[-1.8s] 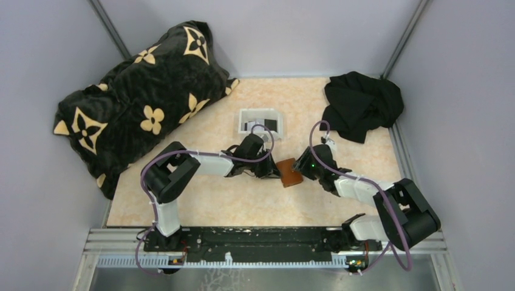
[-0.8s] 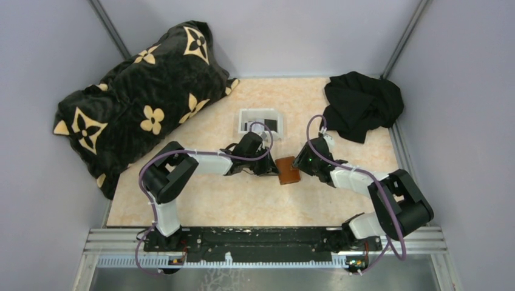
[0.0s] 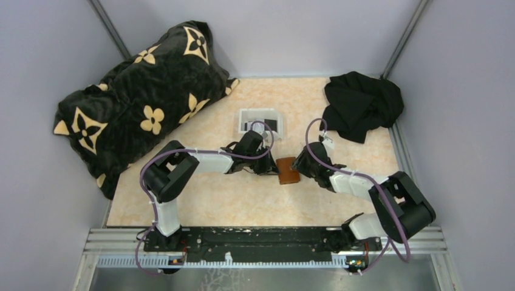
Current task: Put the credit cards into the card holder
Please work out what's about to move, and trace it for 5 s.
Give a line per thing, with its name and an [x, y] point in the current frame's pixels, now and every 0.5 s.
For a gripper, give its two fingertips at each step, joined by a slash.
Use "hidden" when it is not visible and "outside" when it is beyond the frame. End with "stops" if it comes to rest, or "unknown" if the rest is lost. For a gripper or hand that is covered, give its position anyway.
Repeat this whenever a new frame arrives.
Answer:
robot's right gripper: [293, 164]/[299, 167] [294, 167]/[300, 171] [301, 170]/[308, 174] [299, 171]/[306, 174] [297, 171]/[304, 174] [298, 169]/[306, 173] [297, 166]/[305, 170] [296, 167]/[302, 170] stops

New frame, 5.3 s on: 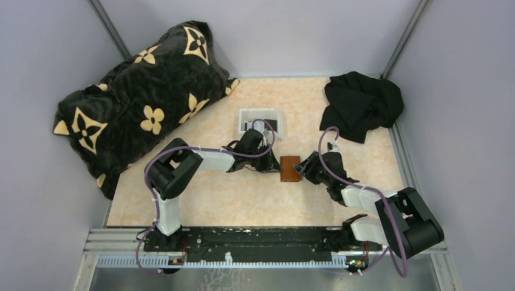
brown leather card holder: [291, 169] [291, 168] [291, 168] [291, 166] [290, 165] [289, 164] [288, 164] [286, 164] [281, 165] [277, 166] [277, 166]
robot's left gripper: [278, 171]/[280, 170] [279, 170]/[281, 170] [279, 170]/[281, 169] [279, 170]/[281, 169] [279, 170]/[281, 169] [278, 169]/[280, 168] [277, 167]/[279, 167] [276, 165]/[277, 165] [269, 164]/[272, 163] [265, 166]/[267, 165] [258, 168]/[262, 167]
robot's right gripper: [295, 166]/[301, 171] [297, 164]/[303, 170] [298, 162]/[303, 168] [297, 161]/[302, 166] [296, 159]/[301, 164] [295, 160]/[301, 164] [294, 162]/[300, 166] [293, 164]/[298, 167] [290, 169]/[296, 172] [299, 177]/[306, 179] [295, 148]/[307, 150]

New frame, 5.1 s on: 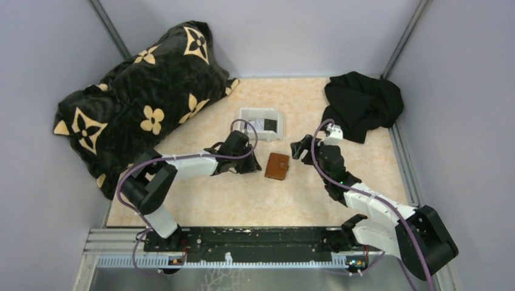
robot's left gripper: [256, 169]/[260, 168] [252, 167]/[258, 166] [258, 169]/[264, 168] [262, 167]/[267, 166] [265, 168]/[270, 167] stops
robot's right gripper: [292, 143]/[307, 146] [281, 141]/[296, 143] [280, 154]/[295, 156] [286, 158]/[299, 160] [284, 165]/[295, 168] [282, 162]/[292, 168] [281, 162]/[287, 167] stops

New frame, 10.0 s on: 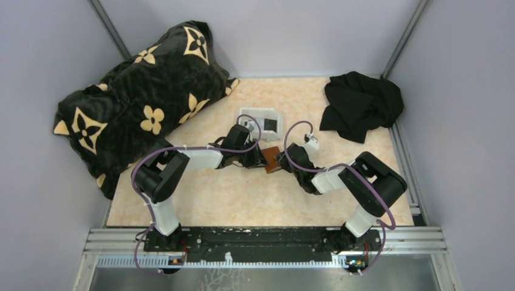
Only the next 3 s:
robot's left gripper: [265, 167]/[268, 166] [264, 167]/[268, 166] [263, 165]/[267, 164] [258, 163]/[261, 163] [253, 163]/[257, 162] [246, 157]/[253, 155] [222, 136]/[231, 132]
robot's right gripper: [277, 157]/[281, 160] [276, 157]/[281, 159] [276, 158]/[281, 160] [271, 159]/[276, 161] [262, 167]/[275, 172] [275, 177]/[292, 179] [290, 145]/[313, 149]

